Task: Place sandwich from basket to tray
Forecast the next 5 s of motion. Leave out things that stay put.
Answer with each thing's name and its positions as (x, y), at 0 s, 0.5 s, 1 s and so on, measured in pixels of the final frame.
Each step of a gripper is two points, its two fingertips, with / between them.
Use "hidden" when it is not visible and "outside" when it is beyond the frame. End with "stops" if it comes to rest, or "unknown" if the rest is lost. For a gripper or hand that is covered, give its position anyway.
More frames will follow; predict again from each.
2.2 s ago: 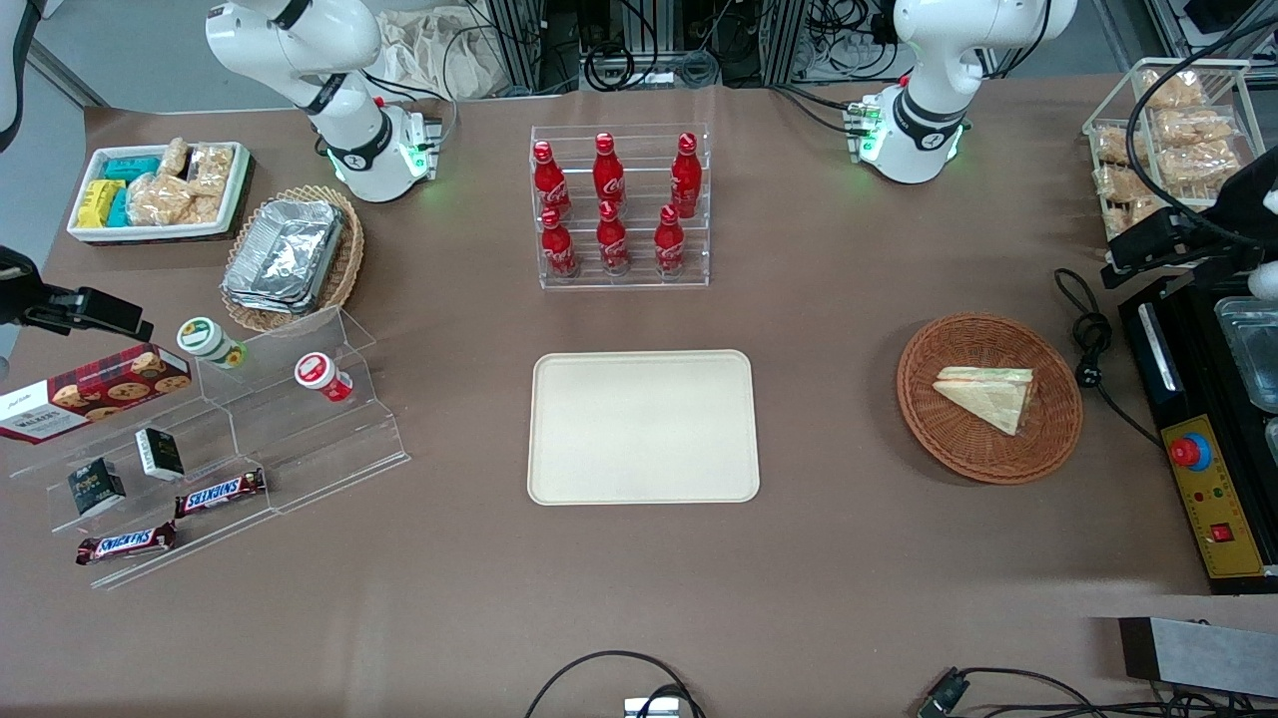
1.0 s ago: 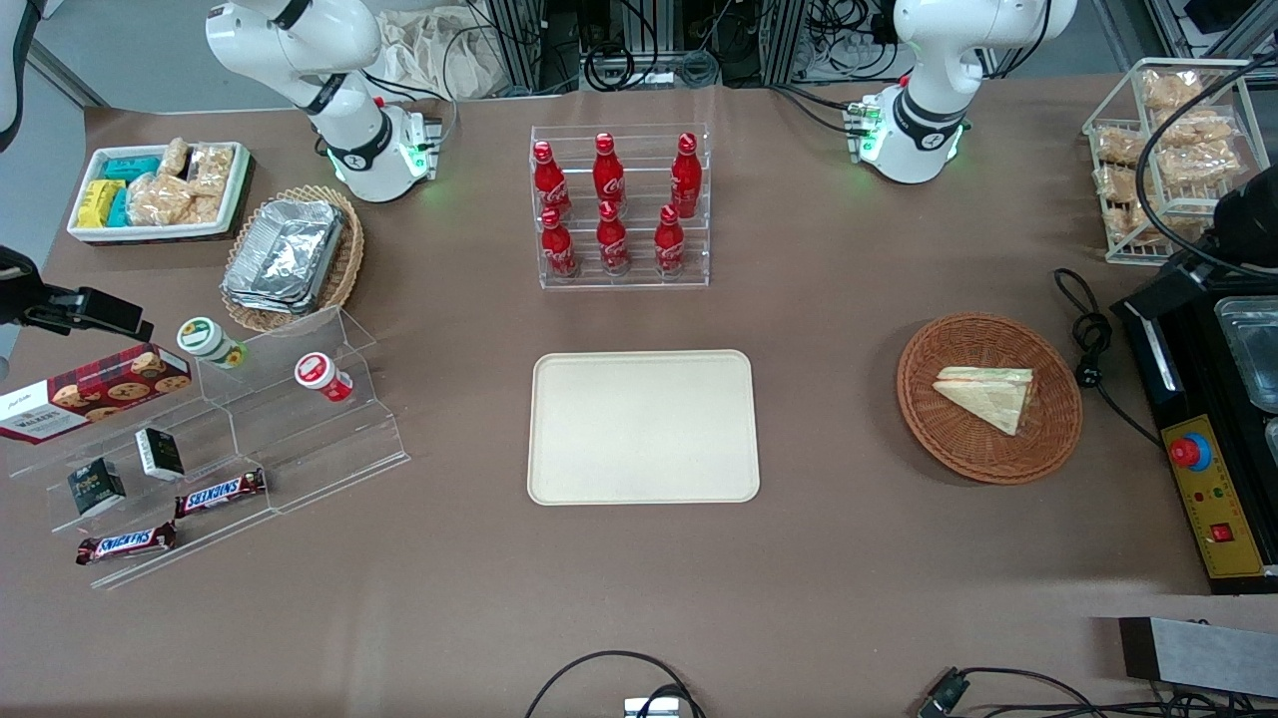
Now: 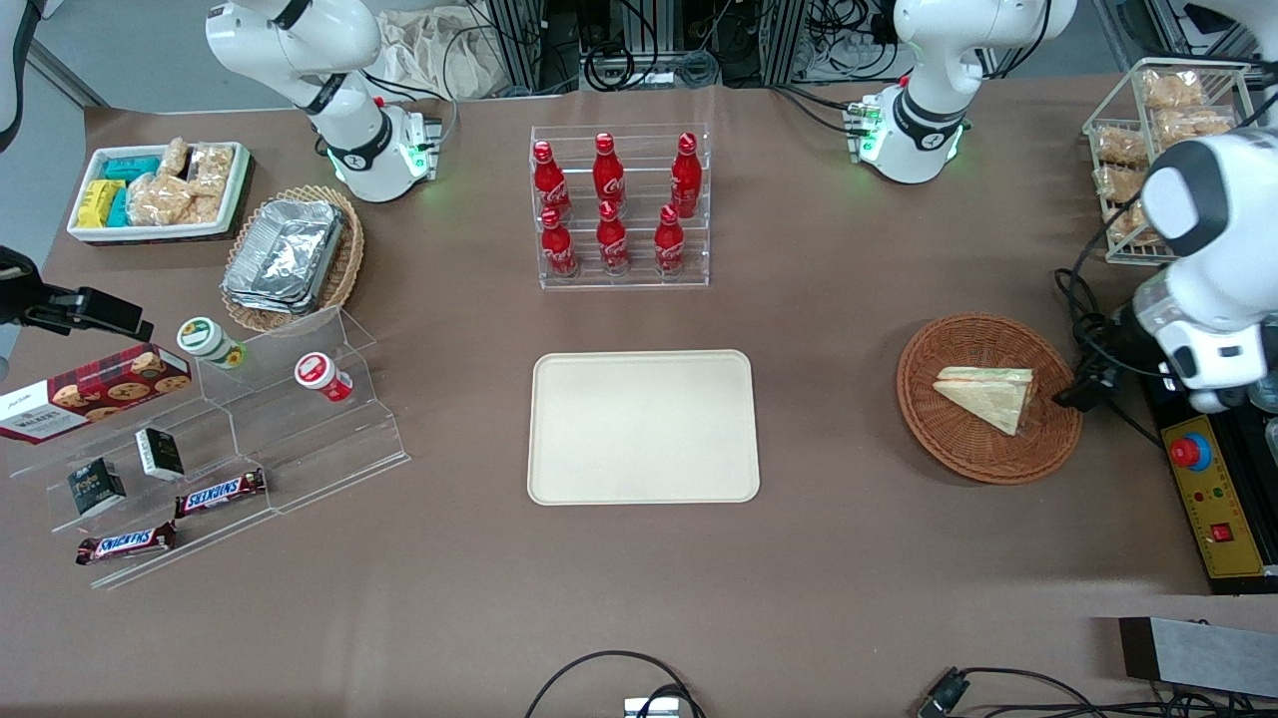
wrapped triangular sandwich: (990, 395) (990, 395) (990, 395) (990, 395) (996, 386) (1003, 376) (985, 372) (949, 372) (894, 377) (821, 397) (776, 409)
gripper: (1058, 400)/(1083, 352) (1026, 390)/(1049, 345) (1017, 403)/(1039, 359) (1010, 403)/(1031, 362) (1013, 393)/(1021, 377) (1025, 382)/(1029, 375) (1029, 362)/(1037, 356) (961, 364)/(971, 361) (912, 369)/(924, 368) (836, 387)/(847, 386) (780, 403)/(791, 401)

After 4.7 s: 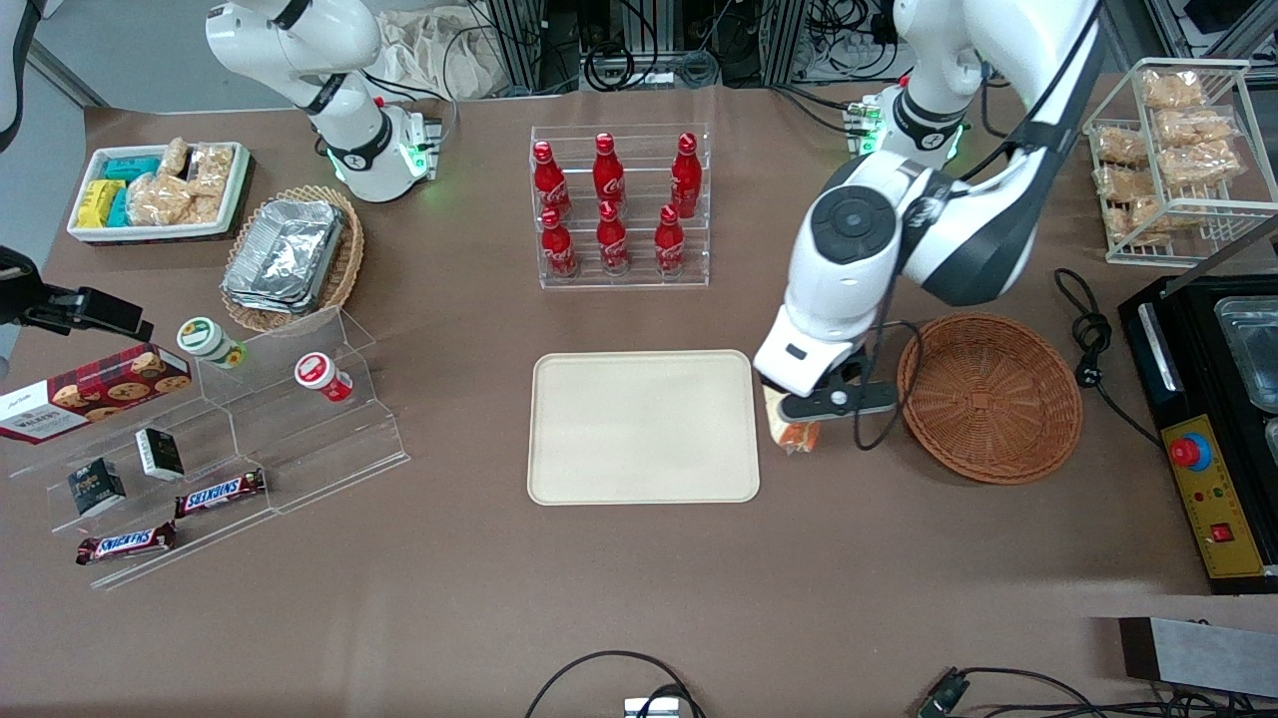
wrapped triangular sandwich: (791, 407) (766, 411) (742, 406) (726, 405) (719, 410) (713, 414) stops
gripper: (801, 397)/(812, 395) (774, 401)/(785, 400) (731, 378)/(742, 379) (732, 402)/(743, 402) (713, 410)/(723, 411) (705, 417)/(715, 417) (708, 420)/(717, 420) (693, 425)/(732, 425) (684, 426)/(739, 427) (686, 425)/(747, 423) (751, 429)/(819, 416)

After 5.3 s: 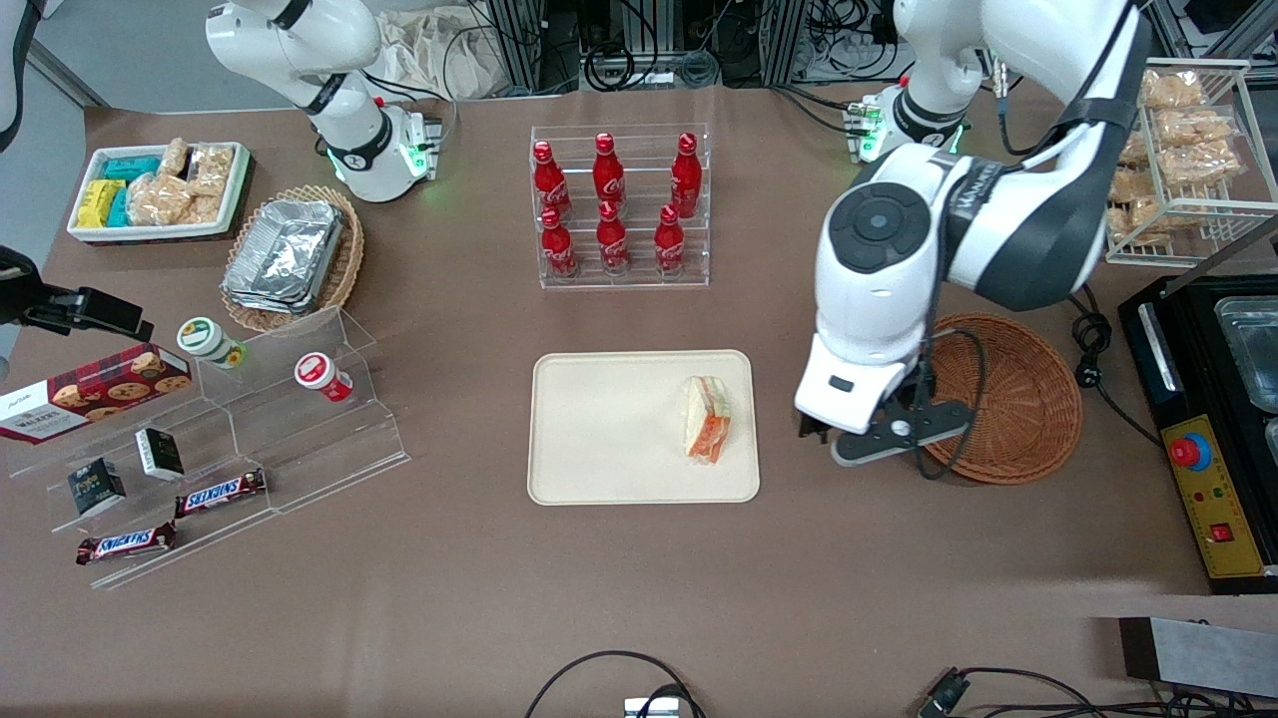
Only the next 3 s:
gripper: (828, 438)/(900, 415) (951, 426)/(1031, 408) (1084, 372)/(1171, 364) (1137, 314)/(1231, 311) (1155, 272)/(1257, 270) (1167, 266)/(1273, 264) (1144, 265)/(1240, 268)

